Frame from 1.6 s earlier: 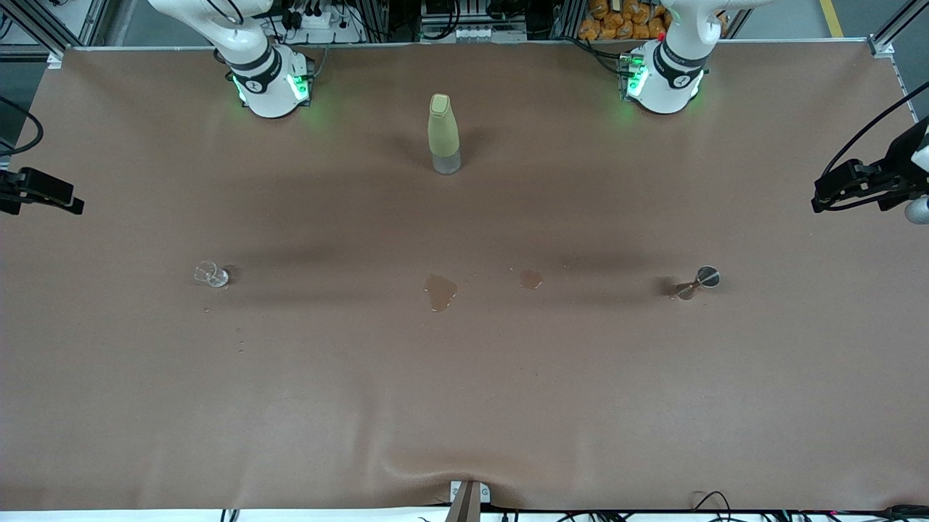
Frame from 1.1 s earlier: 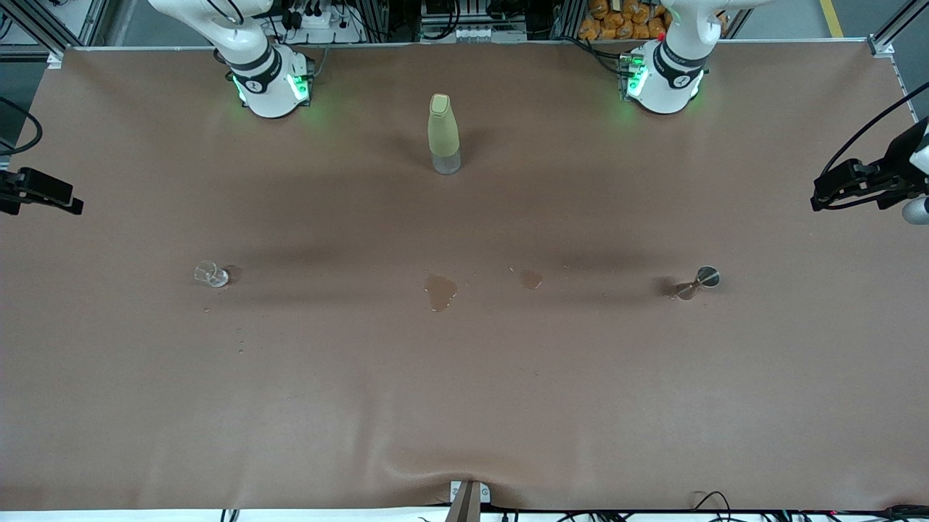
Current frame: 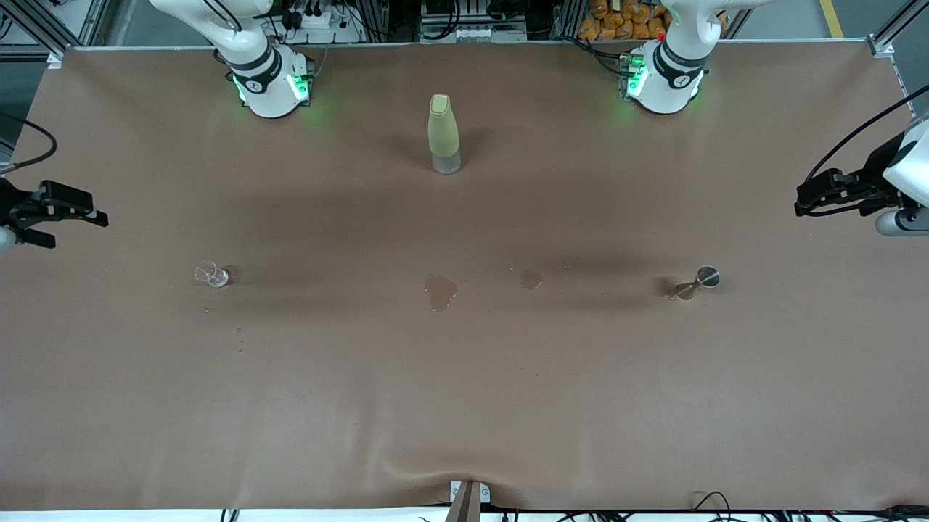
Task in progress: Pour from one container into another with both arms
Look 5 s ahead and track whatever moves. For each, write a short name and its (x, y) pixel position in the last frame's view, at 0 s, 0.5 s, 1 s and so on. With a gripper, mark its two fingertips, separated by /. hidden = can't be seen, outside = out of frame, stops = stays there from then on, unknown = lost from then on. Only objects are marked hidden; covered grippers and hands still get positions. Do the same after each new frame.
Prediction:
robot's left gripper: (798, 212)/(857, 212) (801, 204)/(859, 202) (797, 199)/(855, 207) (793, 219)/(844, 237) (773, 227)/(805, 261) (777, 232)/(790, 276) (768, 236)/(768, 280) (745, 244)/(743, 284) (723, 251)/(721, 290) (706, 261)/(707, 299) (699, 267)/(701, 305)
robot's right gripper: (56, 241)/(105, 221) (71, 256)/(105, 221) (110, 266)/(127, 226) (155, 282)/(162, 240) (174, 287)/(181, 248) (199, 293)/(206, 256) (206, 293)/(212, 257) (212, 290)/(217, 260) stops

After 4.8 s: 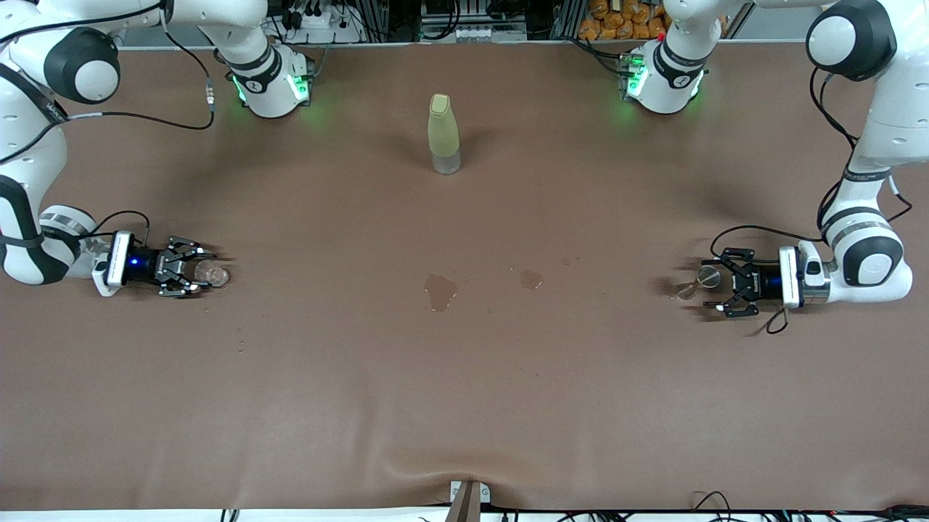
small clear glass: (212, 274) (212, 273) (213, 273) (215, 271) (214, 275) (210, 279) (204, 285) (203, 290) (213, 289) (239, 279) (282, 256)
metal jigger: (698, 283) (698, 283) (698, 283) (698, 283) (699, 284) (685, 285) (652, 288) (608, 290) (521, 280) (444, 261) (401, 242)
robot's left gripper: (702, 265)/(704, 303) (693, 269)/(695, 305) (690, 271)/(691, 302) (689, 273)/(690, 300) (689, 277)/(690, 298) (687, 283)/(687, 294) (670, 288)/(670, 298) (601, 291)/(600, 300) (518, 286)/(517, 296) (438, 265)/(438, 274) (391, 237)/(390, 246)
robot's right gripper: (209, 284)/(213, 257) (216, 282)/(220, 256) (212, 282)/(216, 260) (213, 280)/(217, 260) (216, 281)/(218, 261) (214, 287)/(214, 265) (208, 293)/(207, 269) (207, 301)/(209, 276) (220, 303)/(221, 277) (246, 294)/(248, 268) (294, 270)/(296, 243)

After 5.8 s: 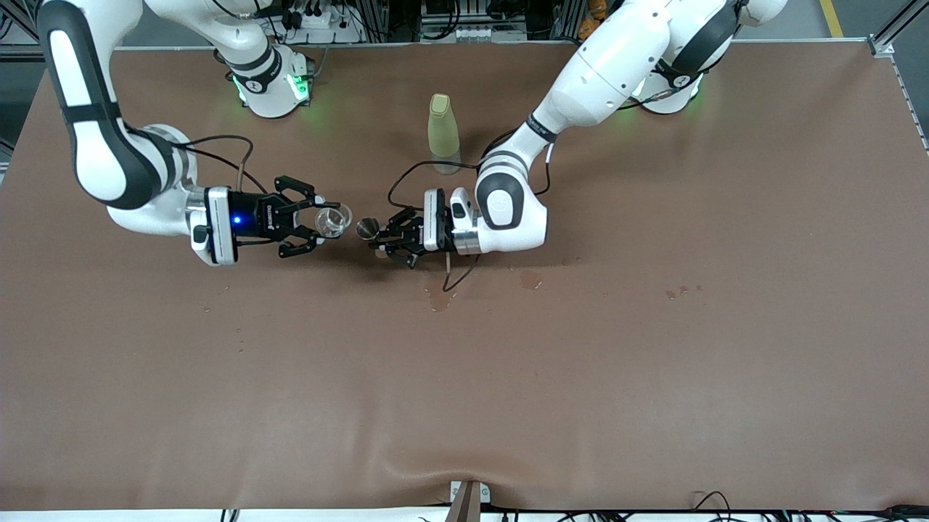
small clear glass: (334, 220) (339, 204) (341, 198) (343, 194) (343, 195) (343, 196) (343, 198) (346, 199) stops
robot's right gripper: (342, 233)/(342, 207) (347, 217)/(346, 192) (349, 210)/(348, 186) (350, 206)/(349, 183) (350, 206)/(349, 186) (351, 208)/(349, 190) (352, 210)/(350, 193) (354, 211)/(353, 196) (357, 213)/(355, 197) stops

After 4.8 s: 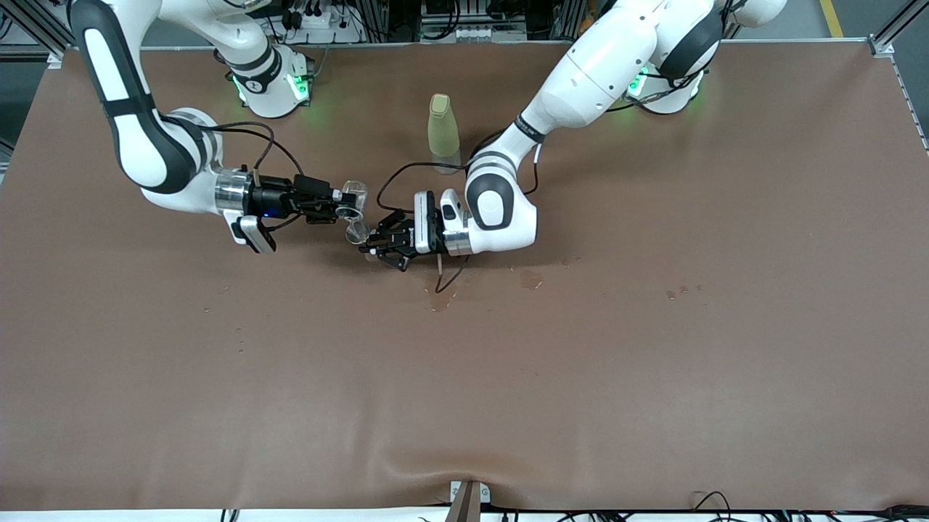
small clear glass: (351, 202) (353, 204) (353, 206) (354, 209) (351, 211) (344, 214) (328, 221) (282, 247) (236, 272) (204, 280) (210, 280)
metal jigger: (361, 239) (361, 239) (361, 239) (361, 239) (368, 243) (385, 254) (415, 262) (494, 259) (574, 256) (642, 255) (676, 258)
robot's left gripper: (358, 240)/(358, 249) (358, 240)/(358, 249) (357, 240)/(357, 249) (358, 240)/(357, 249) (358, 242)/(358, 250) (370, 255)/(370, 264) (404, 266)/(405, 275) (478, 264)/(479, 273) (567, 258)/(568, 267) (639, 255)/(641, 264) (673, 258)/(675, 266)
robot's right gripper: (361, 212)/(358, 200) (362, 215)/(359, 205) (361, 217)/(359, 210) (362, 218)/(359, 214) (362, 219)/(358, 217) (361, 221)/(358, 219) (337, 231)/(335, 218) (296, 260)/(298, 238) (242, 285)/(244, 263) (201, 290)/(205, 270) (204, 288)/(208, 268)

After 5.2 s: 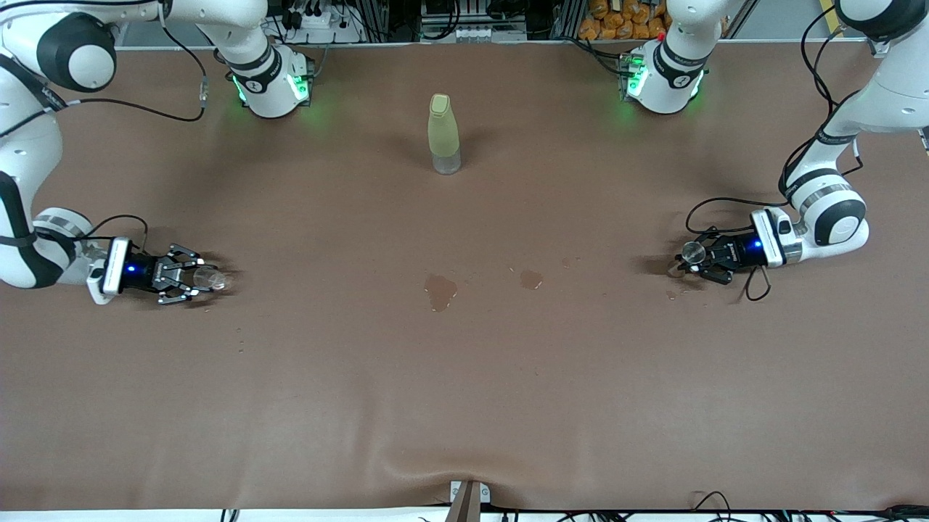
robot's left gripper: (676, 260)/(679, 268) (678, 260)/(680, 269) (677, 251)/(683, 274) (692, 244)/(700, 280) (744, 234)/(751, 271) (804, 220)/(813, 258) (858, 191)/(874, 237) (836, 199)/(863, 240) (792, 207)/(832, 231) (773, 228)/(822, 228) (771, 245)/(817, 243)
robot's right gripper: (210, 289)/(214, 269) (208, 297)/(214, 267) (188, 297)/(191, 257) (148, 307)/(144, 263) (140, 310)/(154, 273) (146, 284)/(186, 267) (57, 244)/(115, 236) outside/(60, 180) (13, 181)/(72, 180) (17, 181)/(76, 180) (21, 179)/(79, 178)

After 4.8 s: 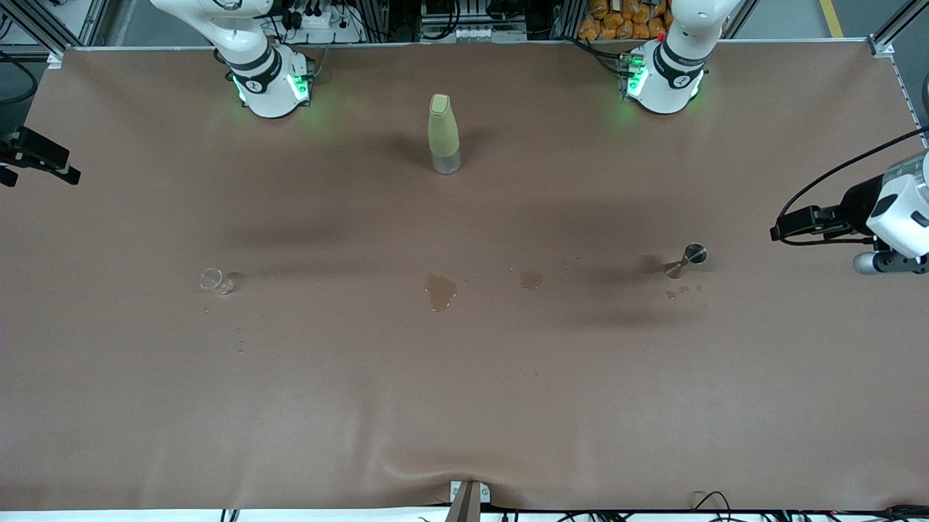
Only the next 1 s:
robot's left gripper: (773, 238)/(821, 235) (767, 252)/(815, 244) (753, 266)/(803, 255)

